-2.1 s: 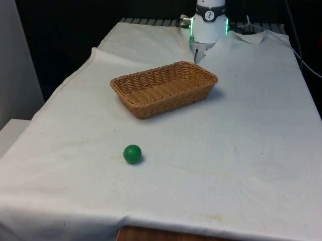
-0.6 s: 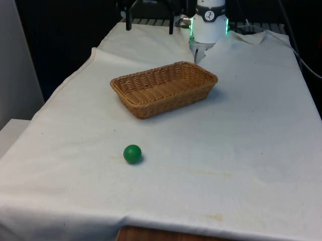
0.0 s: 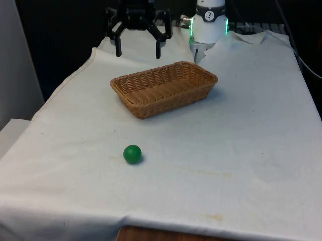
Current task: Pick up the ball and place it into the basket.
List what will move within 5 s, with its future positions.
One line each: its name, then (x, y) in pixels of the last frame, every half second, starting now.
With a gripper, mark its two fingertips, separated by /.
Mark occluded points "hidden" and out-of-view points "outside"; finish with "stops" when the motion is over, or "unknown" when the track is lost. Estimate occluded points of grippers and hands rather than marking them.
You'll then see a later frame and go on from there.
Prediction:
green ball: (132, 154) (132, 154) (132, 154) (132, 154) (132, 154) (132, 154) (131, 153) (128, 151) (125, 150) stops
black robot gripper: (119, 56)/(158, 58) (117, 77)/(155, 79) (113, 97)/(150, 100) (113, 113)/(149, 117) (112, 126)/(148, 132) (110, 140)/(147, 147) (109, 148)/(142, 154) (109, 151)/(135, 157) (110, 155)/(128, 159) (106, 153)/(127, 157) (100, 147)/(130, 153)

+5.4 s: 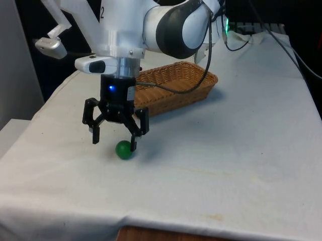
green ball: (124, 150) (125, 150) (125, 149) (124, 137) (127, 113) (130, 91) (134, 74) (141, 68) (148, 62) (160, 70) (155, 92)
black robot gripper: (96, 143)/(132, 150) (110, 149)/(142, 155) (115, 151)/(135, 154) (115, 140)/(134, 143) (117, 117)/(137, 119) (120, 94)/(140, 96) (125, 78)/(144, 79) (132, 72)/(151, 73) (139, 66)/(157, 67) (152, 74)/(169, 75) (150, 75)/(179, 76)

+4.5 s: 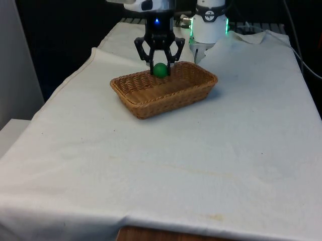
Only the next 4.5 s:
green ball: (160, 70) (155, 92) (135, 99) stops
black robot gripper: (152, 74)/(169, 75) (150, 75)/(179, 76) (148, 71)/(180, 72) (147, 68)/(181, 69) (145, 68)/(180, 70) (145, 66)/(183, 68) (150, 61)/(189, 62) (164, 57)/(203, 59) (179, 57)/(219, 58) (179, 57)/(219, 59)

